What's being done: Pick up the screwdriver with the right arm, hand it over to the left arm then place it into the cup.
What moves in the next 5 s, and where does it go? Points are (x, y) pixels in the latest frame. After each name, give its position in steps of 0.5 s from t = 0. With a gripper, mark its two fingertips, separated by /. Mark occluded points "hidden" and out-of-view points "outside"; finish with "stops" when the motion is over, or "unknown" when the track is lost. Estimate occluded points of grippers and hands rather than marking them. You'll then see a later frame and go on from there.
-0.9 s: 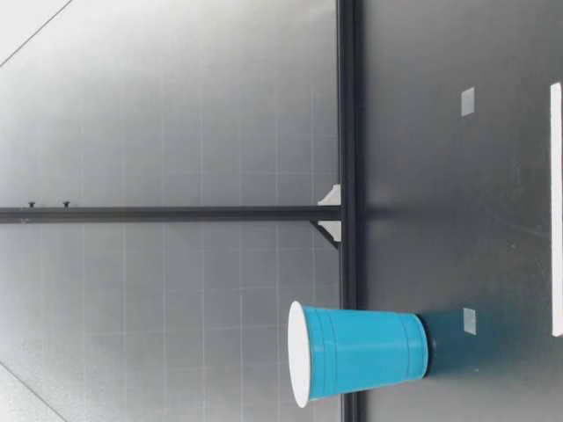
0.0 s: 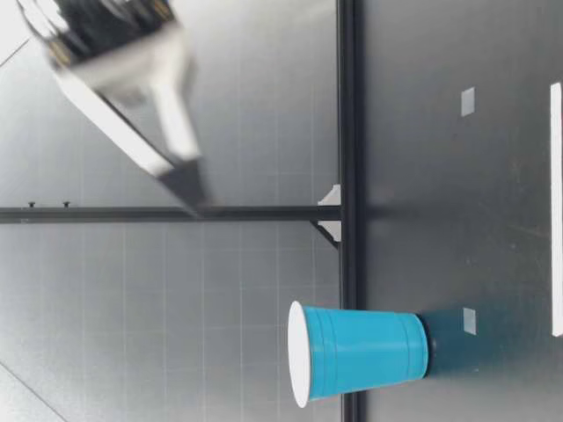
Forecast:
yellow-handled screwdriver: hidden hidden hidden hidden hidden (551, 242) (362, 324) (180, 403) (188, 413) (188, 414) (197, 414)
right gripper: (199, 218)/(209, 212) (409, 279)/(416, 272) outside outside outside (561, 274)/(561, 262) (347, 349)/(355, 343) (141, 420)/(156, 420) (134, 420)/(153, 420) (134, 420)/(153, 420) (100, 391)/(138, 389)

